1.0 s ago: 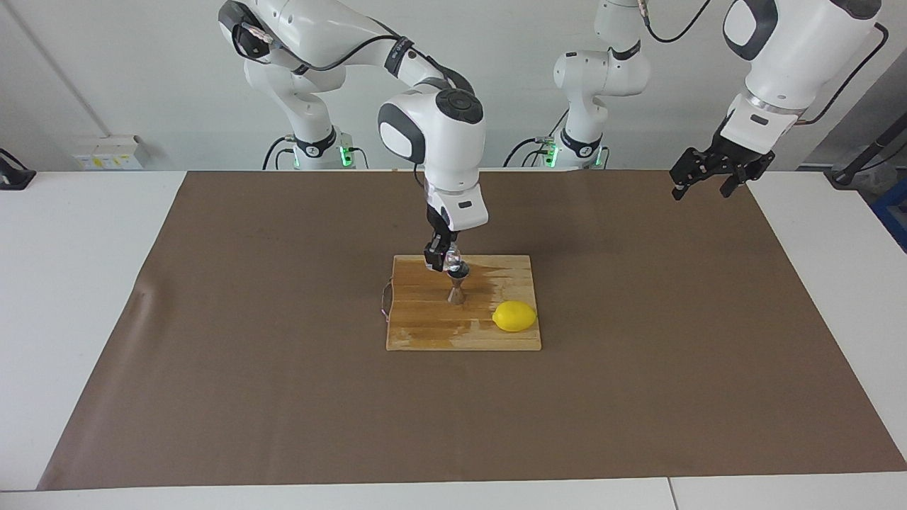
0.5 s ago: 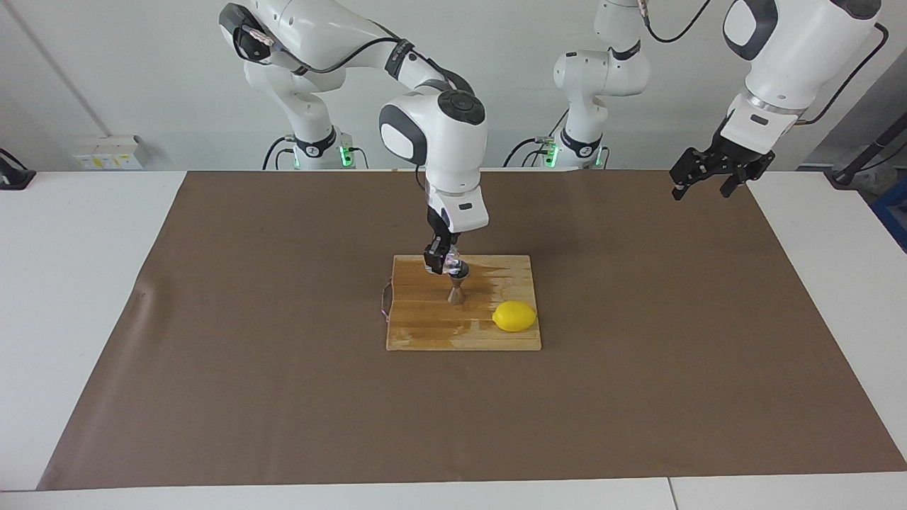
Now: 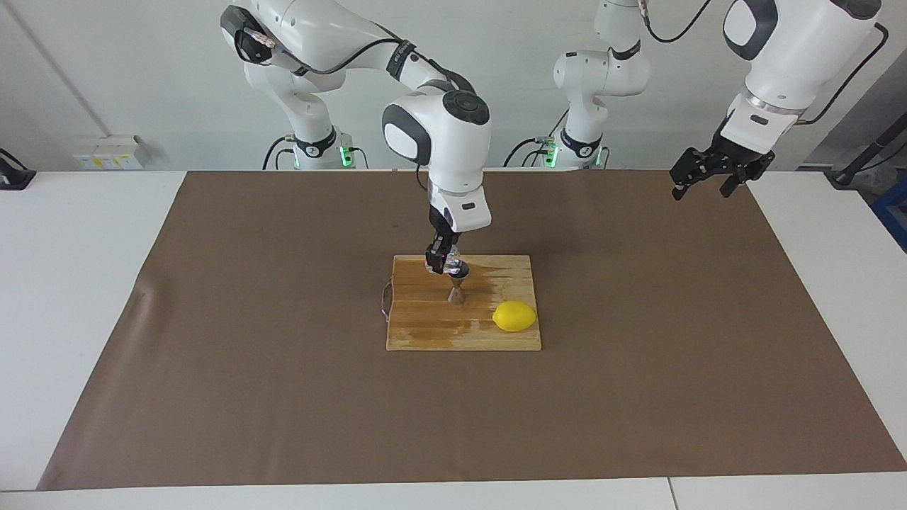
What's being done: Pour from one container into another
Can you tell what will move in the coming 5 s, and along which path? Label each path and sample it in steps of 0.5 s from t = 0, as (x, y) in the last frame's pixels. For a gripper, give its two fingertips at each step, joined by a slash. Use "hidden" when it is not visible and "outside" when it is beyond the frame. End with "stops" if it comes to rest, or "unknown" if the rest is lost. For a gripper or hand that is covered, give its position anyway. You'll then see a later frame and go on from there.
small clear glass: (452, 262) (453, 262) (455, 262) (457, 261) (450, 258) (372, 286) (281, 314) (245, 322) (253, 310) (263, 299) (259, 305)
robot's right gripper: (438, 271)/(447, 256) (439, 271)/(448, 256) (438, 273)/(447, 258) (448, 273)/(458, 257) (439, 270)/(450, 252) (357, 310)/(369, 288) (272, 333)/(284, 310) (238, 337)/(250, 317) (249, 325)/(258, 306) (265, 312)/(270, 294) (259, 318)/(266, 301)

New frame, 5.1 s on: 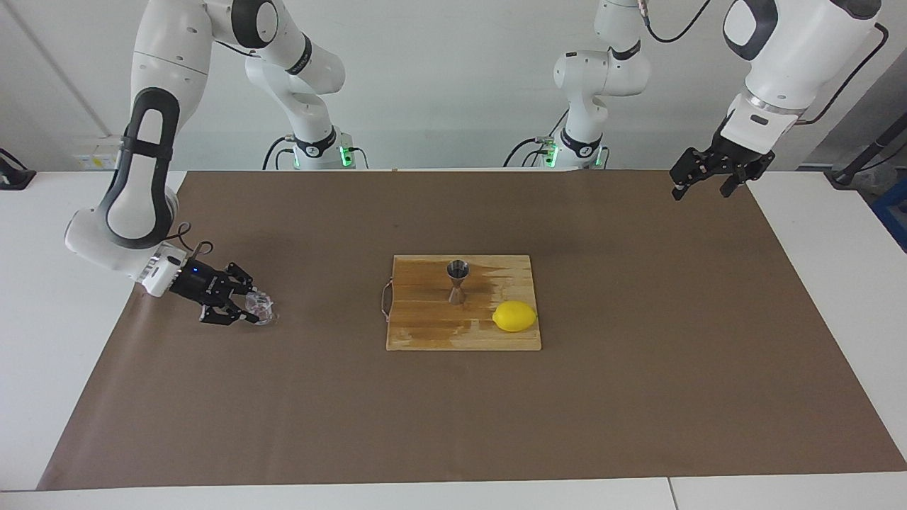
robot's right gripper: (259, 319)/(265, 302) (258, 320)/(265, 303) (256, 320)/(264, 303) (253, 320)/(262, 302) (237, 322)/(255, 289) (209, 311)/(234, 272) (190, 300)/(230, 265) (169, 297)/(222, 285) (136, 241)/(193, 241) (142, 182)/(195, 186) (155, 175)/(207, 180)

